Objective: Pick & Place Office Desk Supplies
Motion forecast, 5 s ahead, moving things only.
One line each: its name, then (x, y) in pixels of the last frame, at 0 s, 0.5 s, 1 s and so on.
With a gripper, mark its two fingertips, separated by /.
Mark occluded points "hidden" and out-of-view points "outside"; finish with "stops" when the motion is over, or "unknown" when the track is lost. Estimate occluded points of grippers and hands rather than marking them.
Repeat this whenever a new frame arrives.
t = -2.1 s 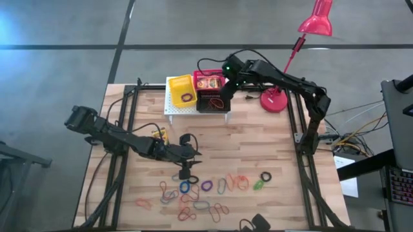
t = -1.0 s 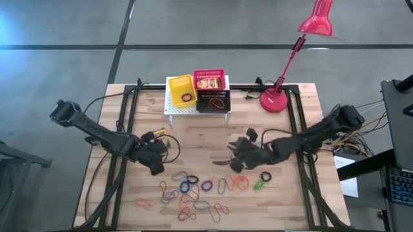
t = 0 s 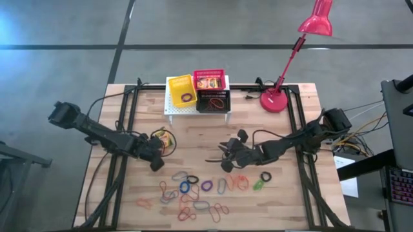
orange rubber band: hidden hidden hidden hidden hidden (183, 163) (191, 163) (200, 160) (208, 157) (207, 102) (210, 102)
robot's left gripper: (158, 153)/(158, 153) (171, 162)/(171, 162) (155, 151)/(157, 155) (157, 147)/(159, 153) (162, 160)/(162, 161) (185, 164)/(185, 164) (187, 164)/(187, 164) (187, 163)/(187, 164) (184, 153)/(184, 161) stops
robot's right gripper: (219, 146)/(220, 144) (218, 146)/(220, 144) (218, 145)/(220, 143) (218, 145)/(220, 143) (218, 146)/(219, 144) (209, 157)/(210, 152) (192, 167)/(192, 158) (193, 162)/(193, 162) (205, 156)/(205, 156) (209, 106)/(209, 106) (213, 97)/(215, 92)

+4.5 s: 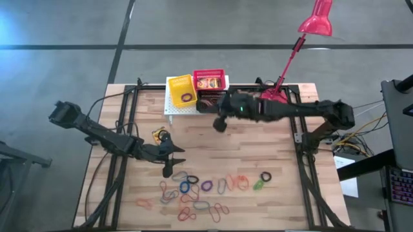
orange rubber band: (207, 102) (210, 102) (214, 101) (216, 100) stops
black hair tie: (266, 177) (266, 177) (266, 177) (266, 177) (266, 177) (266, 177) hidden hidden hidden (206, 136) (209, 101)
robot's right gripper: (209, 106)/(209, 106) (213, 97)/(215, 92) (212, 101)/(215, 95) (217, 106)/(221, 99) (219, 104)/(223, 94) (226, 144)/(228, 134) (263, 184)/(266, 176) (266, 185)/(268, 177) (261, 179)/(261, 178) (219, 161)/(219, 160) (207, 99)/(207, 98)

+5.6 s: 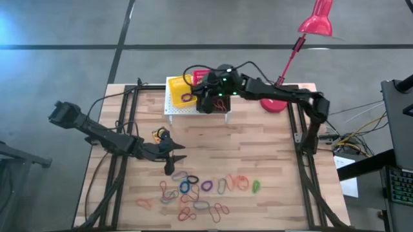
black hair tie: (194, 90) (183, 94) (180, 98) (177, 101) stops
robot's right gripper: (191, 94)/(192, 93) (182, 97)/(182, 95) (189, 99)/(191, 93) (213, 133)/(213, 129) (240, 173)/(240, 171) (250, 181)/(251, 177) (255, 190)/(256, 182) (260, 188)/(260, 182) (261, 189)/(259, 182) (259, 189)/(256, 184) (259, 189)/(257, 186)

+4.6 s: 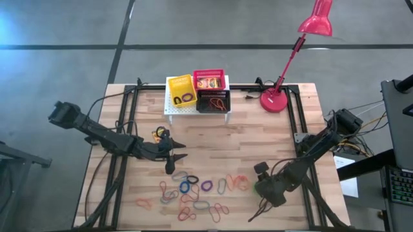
green hair tie: (256, 188) (256, 188) (233, 182) (225, 176) (217, 169) (210, 163) (208, 163) (200, 153) (189, 138) hidden hidden
robot's left gripper: (186, 147)/(188, 155) (186, 147)/(188, 155) (188, 148)/(189, 156) (192, 151)/(191, 161) (203, 158)/(202, 170) (215, 162)/(214, 170) (211, 163)/(211, 164) (205, 155)/(205, 157) (184, 117)/(185, 119) (183, 87)/(184, 89) (182, 86)/(186, 90)
robot's right gripper: (260, 190)/(258, 185) (258, 189)/(257, 186) (231, 184)/(231, 183) (210, 162)/(210, 162) (207, 161)/(207, 161) (206, 163)/(206, 162) (206, 164)/(206, 162) (212, 163)/(214, 154) stops

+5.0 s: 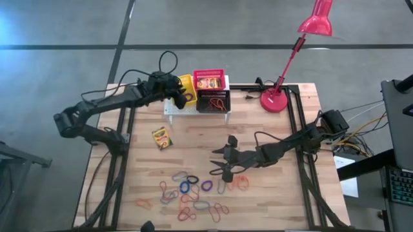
yellow crayon box: (162, 138) (162, 138) (162, 138) (162, 138) (164, 138) (180, 160) (186, 168) (187, 169) stops
robot's left gripper: (182, 86)/(186, 90) (174, 84)/(179, 90) (159, 123)/(162, 127) (164, 137)/(165, 138) (163, 138)/(163, 138) (181, 160)/(181, 160) (186, 169)/(186, 169) (177, 176)/(177, 176) (177, 176)/(177, 176) (176, 175)/(176, 175) (180, 170)/(180, 170)
robot's right gripper: (210, 161)/(212, 153) (210, 161)/(212, 153) (210, 161)/(211, 153) (209, 160)/(211, 152) (209, 160)/(210, 152) (209, 160)/(210, 152) (209, 160)/(210, 153) (197, 166)/(198, 160) stops

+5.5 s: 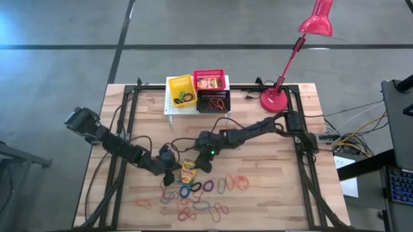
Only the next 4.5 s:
robot's right gripper: (194, 168)/(195, 164) (197, 170)/(195, 163) (199, 168)/(196, 162) (198, 166)/(197, 164) (197, 162)/(197, 162) (197, 159)/(197, 159) (197, 157)/(197, 157) (196, 162)/(197, 158) (199, 169)/(201, 163) (194, 167)/(196, 162)

